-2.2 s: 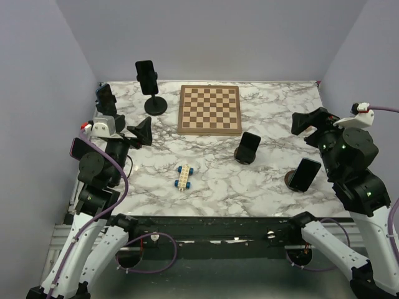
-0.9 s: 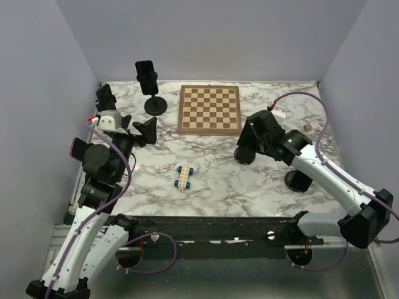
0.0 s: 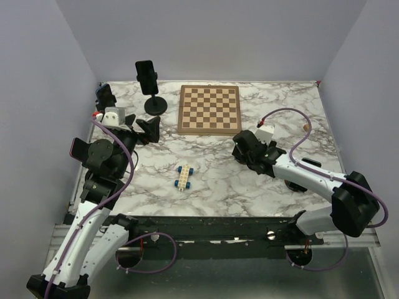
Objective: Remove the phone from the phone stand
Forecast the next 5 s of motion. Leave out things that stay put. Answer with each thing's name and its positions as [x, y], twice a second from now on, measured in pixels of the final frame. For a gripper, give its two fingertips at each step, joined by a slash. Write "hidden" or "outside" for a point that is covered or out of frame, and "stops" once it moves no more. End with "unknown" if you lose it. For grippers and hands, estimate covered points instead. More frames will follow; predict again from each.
robot's left gripper: [136, 114]/[159, 116] [137, 115]/[160, 117] [137, 115]/[160, 117] [138, 116]/[160, 117] [132, 97]/[155, 97] [135, 99]/[159, 103] [137, 99]/[162, 105] [136, 99]/[161, 105] [137, 100]/[161, 105] [135, 100]/[159, 105] [132, 100]/[157, 104]
robot's right gripper: [239, 148]/[259, 155] [237, 141]/[257, 148] [239, 142]/[257, 149] [240, 143]/[257, 149] [241, 143]/[257, 149] [244, 140]/[262, 146] [256, 121]/[275, 127] [283, 104]/[299, 114] [276, 107]/[280, 124] [273, 94]/[271, 110] [273, 107]/[272, 121]

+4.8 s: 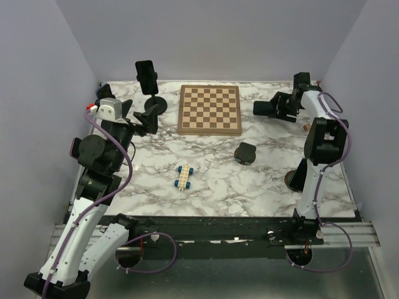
black phone: [269, 108] [274, 117] stops
robot's right gripper: [271, 103]/[269, 117] [275, 111]/[274, 125] [275, 111]/[275, 125] [275, 108]/[276, 124] [277, 105]/[285, 121] [270, 98]/[292, 102] [297, 124]/[322, 129] [300, 140]/[322, 150] [304, 141]/[327, 150] [303, 140]/[325, 151] [308, 145]/[327, 162]

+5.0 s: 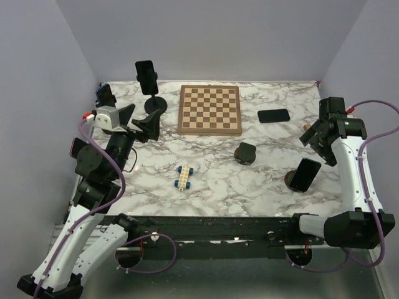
teal-backed phone: [305, 174] [305, 174] [305, 174] [305, 174] [305, 174] [305, 175] [307, 176] [304, 175] [303, 172] [297, 143] [276, 137]
phone stand with round wooden base: [297, 179] [297, 179] [297, 179] [297, 179] [297, 179] [297, 179] [296, 180] [293, 179] [291, 178] [289, 173] [289, 173]
robot's left gripper: [136, 104]/[160, 109] [139, 105]/[163, 111] [139, 105]/[163, 110] [139, 105]/[163, 110] [139, 105]/[163, 110] [139, 105]/[164, 110] [139, 105]/[164, 110] [140, 105]/[164, 110] [142, 105]/[166, 110] [145, 105]/[169, 110] [147, 105]/[170, 110]
robot's right gripper: [308, 146]/[327, 162] [308, 138]/[321, 157] [309, 143]/[325, 160] [306, 152]/[323, 167] [306, 154]/[319, 168] [305, 162]/[314, 172] [309, 168]/[311, 171] [310, 169]/[310, 169] [311, 165]/[311, 165] [305, 139]/[305, 139] [286, 131]/[286, 131]

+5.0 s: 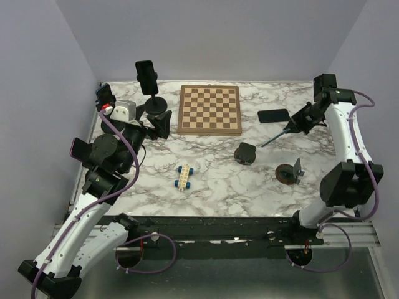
teal-backed phone: [276, 137] [272, 136] [274, 137] [260, 123] [239, 121] [249, 117] hidden hidden hidden [275, 129] [275, 129]
robot's left gripper: [147, 105]/[170, 110] [146, 105]/[170, 110] [148, 105]/[171, 111] [176, 110]/[195, 122] [197, 119]/[211, 133] [191, 117]/[206, 130] [184, 115]/[202, 128] [180, 114]/[199, 126] stops
robot's right gripper: [285, 132]/[285, 132] [281, 134]/[281, 134] [284, 136]/[284, 136] [272, 119]/[272, 119] [241, 121]/[241, 121] [252, 115]/[252, 115] [280, 120]/[280, 120] [279, 125]/[279, 125] [275, 129]/[275, 129] [269, 127]/[269, 127] [266, 129]/[268, 127]

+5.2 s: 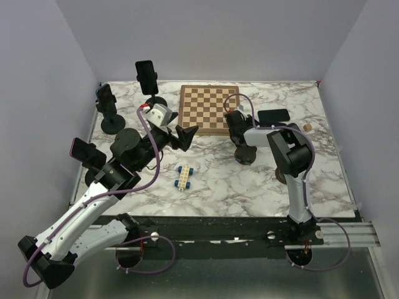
robot's left gripper: [179, 114]/[198, 126] [179, 113]/[198, 126] [179, 114]/[198, 126] [180, 114]/[199, 126] [168, 109]/[191, 120] [146, 125]/[171, 129] [111, 146]/[135, 139] [74, 163]/[95, 146] [69, 159]/[89, 142] [74, 156]/[92, 142] [82, 149]/[86, 146]
robot's right gripper: [266, 129]/[268, 127] [268, 130]/[272, 127] [263, 129]/[272, 123] [258, 126]/[271, 121] [244, 121]/[264, 123] [222, 130]/[235, 129] [223, 134]/[236, 131] [226, 138]/[240, 134] [230, 144]/[243, 138] stops

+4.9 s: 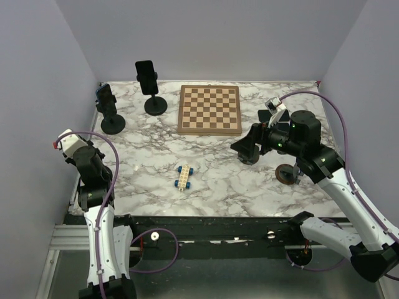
purple-edged phone: hidden hidden [131, 140] [155, 143] stops
black clamp stand with round base: [96, 168] [104, 165] [135, 155] [157, 156] stops
robot's left gripper: [80, 150]/[86, 146] [94, 143]/[95, 143] [136, 136]/[137, 136] [158, 140]/[158, 140] [149, 138]/[161, 142] [112, 148]/[132, 143] [109, 154]/[128, 146] stops
robot's right gripper: [232, 145]/[245, 138] [230, 144]/[244, 138] [224, 144]/[238, 138] [194, 160]/[209, 151] [177, 157]/[197, 145] [155, 152]/[174, 139] [141, 150]/[158, 135] [140, 146]/[157, 132] stops

